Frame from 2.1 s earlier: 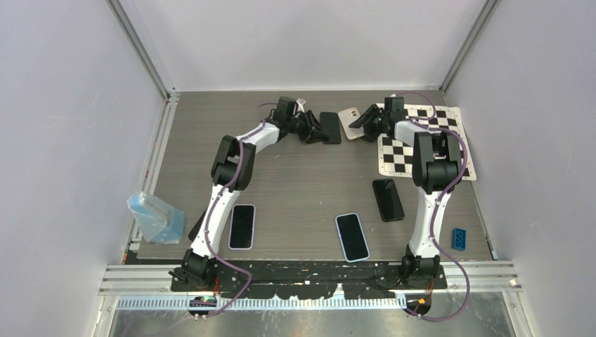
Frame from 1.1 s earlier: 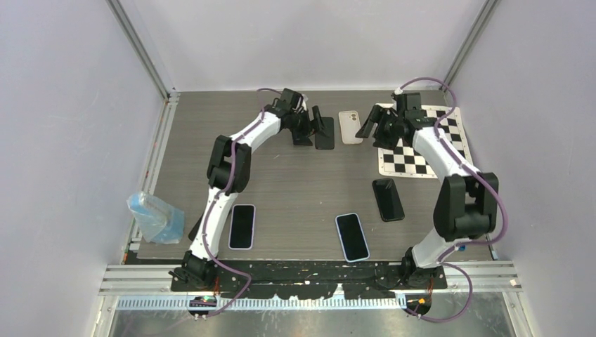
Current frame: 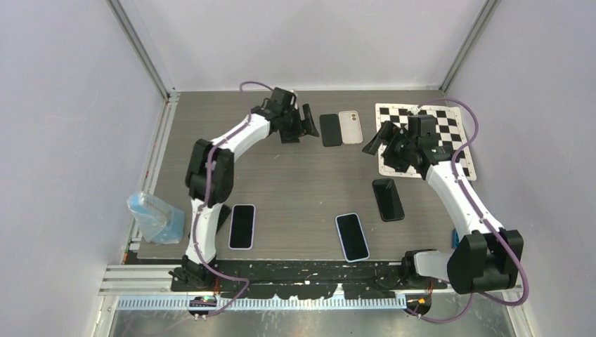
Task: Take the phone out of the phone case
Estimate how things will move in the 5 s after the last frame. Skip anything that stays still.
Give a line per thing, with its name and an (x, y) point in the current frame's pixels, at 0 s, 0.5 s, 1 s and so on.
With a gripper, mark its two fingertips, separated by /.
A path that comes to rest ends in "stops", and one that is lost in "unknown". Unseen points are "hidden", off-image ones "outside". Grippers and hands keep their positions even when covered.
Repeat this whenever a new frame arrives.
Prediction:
black phone: (352, 236) (352, 236) (352, 236) (352, 236) (351, 236) (338, 216) (336, 208) (336, 208) (334, 201) (312, 182) (300, 174)
light blue phone case: (352, 236) (352, 236) (352, 236) (352, 236) (351, 236) (338, 216) (336, 208) (336, 208) (334, 201) (312, 182) (300, 174)
robot's left gripper: (300, 140)/(318, 134) (271, 151)/(297, 149) (259, 167)/(284, 168) (257, 171)/(283, 173) (249, 167)/(275, 167) (243, 164)/(270, 163) (244, 163)/(270, 160) (241, 163)/(267, 159) (246, 168)/(271, 163) (273, 169)/(293, 167) (287, 166)/(301, 162)
robot's right gripper: (364, 151)/(384, 162) (346, 194)/(371, 197) (344, 225)/(372, 224) (339, 236)/(366, 234) (340, 237)/(363, 234) (329, 217)/(351, 215) (325, 211)/(349, 208) (326, 212)/(348, 211) (326, 206)/(347, 205) (299, 185)/(319, 181) (289, 176)/(308, 172)

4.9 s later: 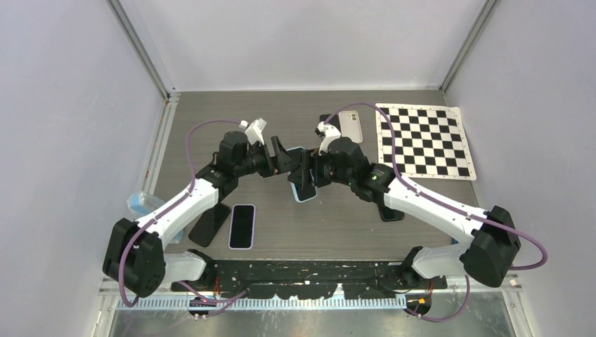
black phone: (301, 174) (291, 169) (288, 167) (287, 161) (282, 151) (278, 151) (276, 153) (272, 148) (263, 132) stops
light blue phone case: (301, 174) (291, 169) (288, 167) (287, 161) (282, 151) (278, 151) (276, 153) (272, 148) (263, 132) stops
robot's left gripper: (287, 167)/(301, 163) (291, 158)/(296, 156) (290, 157)/(291, 156) (284, 149)/(286, 148) (288, 138)/(289, 137) (288, 135)/(288, 135) (285, 137)/(285, 138) (285, 138)/(285, 139) (260, 114)/(261, 114) (254, 115)/(255, 113) (257, 119)/(257, 117)
robot's right gripper: (291, 178)/(309, 173) (280, 173)/(299, 168) (279, 170)/(298, 166) (291, 166)/(310, 163) (292, 160)/(303, 158) (278, 167)/(280, 165) (274, 171)/(274, 170) (275, 172)/(276, 170) (279, 163)/(283, 161) (272, 157)/(273, 156) (273, 155)/(274, 155)

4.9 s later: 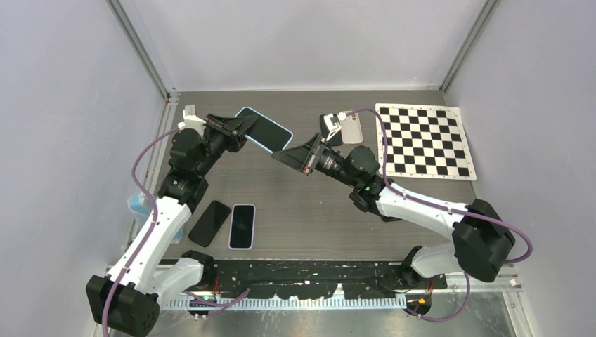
black phone: (263, 130) (267, 135) (270, 138) (274, 147) (274, 156) (272, 160) (272, 162) (271, 164) stops
light blue phone case: (263, 130) (267, 135) (270, 138) (274, 147) (274, 156) (272, 160) (272, 162) (271, 164) stops
robot's left gripper: (257, 119)/(257, 116) (262, 124)/(261, 121) (263, 125)/(264, 123) (279, 128)/(280, 128) (282, 141)/(282, 141) (280, 148)/(281, 148) stops
robot's right gripper: (273, 155)/(274, 155) (276, 160)/(277, 158) (277, 170)/(286, 164) (296, 164)/(304, 163) (288, 173)/(295, 167) (288, 180)/(291, 176) (288, 185)/(292, 177) (286, 194)/(286, 192) (287, 195)/(287, 194) (285, 196)/(286, 189) (282, 192)/(281, 187)

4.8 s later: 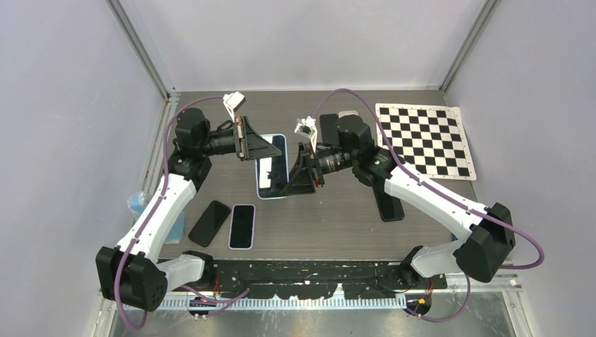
black phone: (272, 167) (274, 170) (273, 170) (272, 169) (274, 167) (274, 166) (274, 166) (271, 161) (265, 148) (257, 142) (251, 137)
light blue phone case: (272, 167) (274, 170) (273, 170) (272, 169) (274, 167) (274, 166) (274, 166) (271, 161) (265, 148) (257, 142) (251, 137)
robot's left gripper: (281, 152)/(282, 151) (282, 155)/(283, 154) (282, 155)/(283, 154) (282, 154)/(282, 153) (285, 152)/(285, 151) (285, 151)/(284, 149) (285, 150)/(284, 149) (286, 147)/(285, 144) (276, 134)/(275, 131) (263, 125)/(262, 122) (249, 123)/(248, 120)
robot's right gripper: (282, 192)/(282, 186) (285, 199)/(284, 192) (286, 204)/(284, 195) (282, 199)/(282, 195) (284, 198)/(284, 193) (286, 197)/(286, 191) (286, 196)/(286, 190) (283, 198)/(282, 189) (285, 198)/(287, 184) (268, 165)/(274, 159) (259, 153)/(261, 153)

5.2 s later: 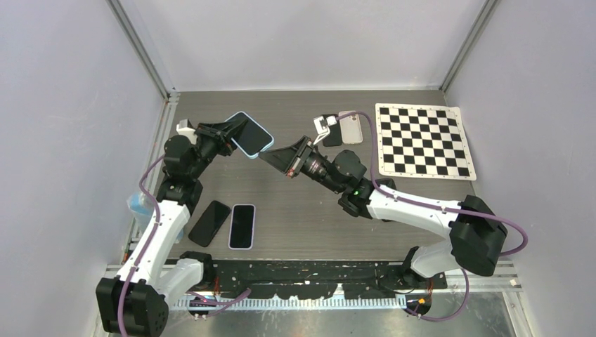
robot's left gripper: (247, 122)/(246, 119) (249, 117)/(247, 114) (250, 116)/(249, 113) (250, 116)/(249, 113) (250, 116)/(249, 113) (247, 113)/(246, 111) (237, 110)/(236, 107) (244, 114)/(243, 111) (256, 117)/(255, 115) (263, 123)/(262, 120) (261, 120)/(261, 118)
robot's right gripper: (262, 152)/(262, 152) (278, 153)/(278, 154) (264, 157)/(266, 156) (264, 155)/(265, 154) (266, 151)/(266, 151) (264, 145)/(264, 146) (261, 143)/(261, 143) (268, 149)/(274, 152) (278, 165)/(282, 163) (273, 156)/(274, 156) (276, 144)/(277, 148)

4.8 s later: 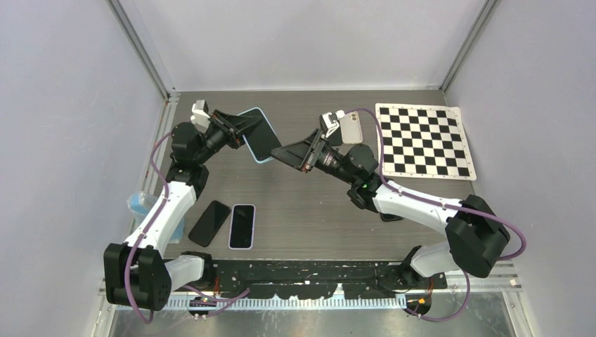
black phone: (260, 135) (258, 137) (267, 131) (285, 114) (283, 114) (281, 117) (279, 118) (278, 124) (290, 134) (298, 137) (313, 133)
light blue phone case: (260, 135) (258, 137) (267, 131) (285, 114) (283, 114) (281, 117) (279, 118) (277, 123) (276, 125) (273, 128) (283, 134)
robot's left gripper: (261, 120)/(261, 117) (263, 121)/(263, 119) (268, 132)/(271, 125) (258, 139)/(264, 134) (264, 148)/(268, 145) (264, 144)/(267, 141) (265, 143)/(267, 139) (268, 138)/(268, 138) (262, 134)/(262, 133) (261, 141)/(261, 140) (273, 144)/(274, 144)
robot's right gripper: (273, 149)/(274, 152) (268, 143)/(269, 146) (263, 146)/(264, 146) (290, 122)/(290, 123) (286, 123)/(286, 124) (283, 125)/(283, 126) (281, 126)/(281, 127) (279, 131)/(279, 132) (291, 144)/(291, 145) (300, 139)/(300, 140) (312, 136)/(312, 137)

